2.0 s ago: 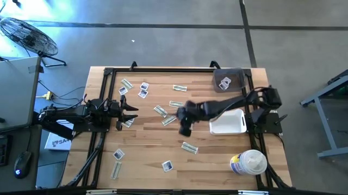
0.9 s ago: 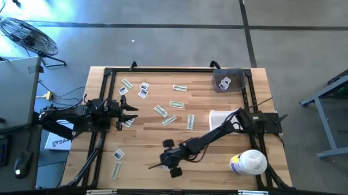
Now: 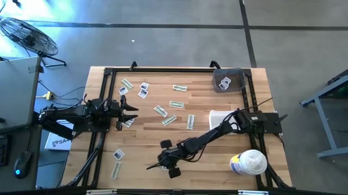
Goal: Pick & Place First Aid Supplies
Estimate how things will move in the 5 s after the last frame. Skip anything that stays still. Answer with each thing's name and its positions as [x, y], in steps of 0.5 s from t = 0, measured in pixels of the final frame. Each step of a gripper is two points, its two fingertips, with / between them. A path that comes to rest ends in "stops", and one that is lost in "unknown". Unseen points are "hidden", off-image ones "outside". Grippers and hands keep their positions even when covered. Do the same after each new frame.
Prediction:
square alcohol wipe packet: [166, 165] [166, 165] [165, 162] hidden hidden hidden hidden hidden hidden hidden [222, 86]
robot's right gripper: [162, 165]/[161, 160] [163, 163]/[162, 159] [163, 157]/[162, 156] [165, 146]/[165, 146] [186, 116]/[186, 116] [219, 85]/[219, 85] [228, 78]/[228, 78] [227, 81]/[227, 81] [224, 82]/[224, 82] [222, 80]/[225, 80] [206, 91]/[208, 89]

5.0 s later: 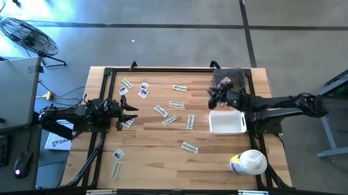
robot's right gripper: [206, 91]/[208, 89] [191, 119]/[192, 116] [184, 144]/[184, 140] [184, 142]/[183, 139] [184, 143]/[184, 140] [186, 140]/[186, 137] [186, 138]/[186, 138] [190, 124]/[190, 124] [214, 109]/[214, 109] [217, 120]/[217, 120] [214, 115]/[214, 113]

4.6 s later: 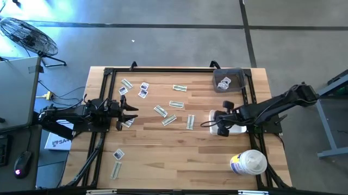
wrapped adhesive bandage: [190, 122] [190, 122] [190, 122] [190, 122] [190, 122] [189, 123] hidden hidden hidden [225, 121] [225, 121]
robot's right gripper: [217, 119]/[217, 119] [210, 112]/[211, 109] [188, 126]/[189, 123] [189, 129]/[189, 126] [188, 129]/[189, 126] [188, 128]/[188, 128] [198, 115]/[198, 115] [226, 117]/[226, 117] [224, 121]/[224, 121] [224, 120]/[226, 119] [202, 106]/[205, 104]

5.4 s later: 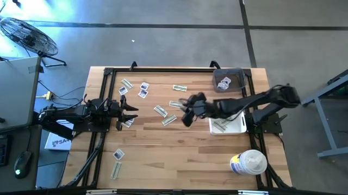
wrapped adhesive bandage: [169, 120] [169, 120] [169, 120] [169, 120] [170, 120] [180, 117] [195, 115] hidden hidden [221, 127] [221, 127]
robot's right gripper: [180, 109]/[182, 106] [176, 114]/[178, 111] [174, 115]/[176, 113] [173, 117]/[175, 115] [173, 117]/[174, 115] [180, 113]/[180, 113] [212, 108]/[212, 108] [228, 114]/[228, 114] [227, 121]/[228, 121] [215, 112]/[219, 110] [182, 105]/[185, 103]

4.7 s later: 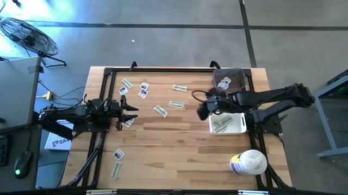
wrapped adhesive bandage: [176, 104] [176, 104] [176, 104] [176, 104] [177, 103] hidden [225, 114] hidden [226, 123] stops
robot's right gripper: [199, 105]/[202, 103] [180, 106]/[182, 104] [181, 104]/[184, 103] [181, 105]/[183, 104] [185, 105]/[185, 105] [213, 111]/[213, 111] [231, 112]/[231, 112] [232, 122]/[232, 121] [223, 115]/[226, 113] [191, 96]/[194, 94] [180, 94]/[183, 92]

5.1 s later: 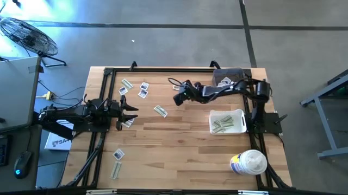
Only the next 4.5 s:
wrapped adhesive bandage: [180, 88] [180, 88] [183, 94] hidden hidden hidden hidden hidden hidden hidden
robot's right gripper: [180, 93]/[183, 91] [182, 90]/[185, 88] [187, 97]/[190, 95] [190, 114]/[193, 112] [181, 121]/[183, 117] [181, 120]/[182, 116] [183, 119]/[184, 116] [183, 118]/[184, 118] [209, 116]/[209, 116] [221, 124]/[221, 124]

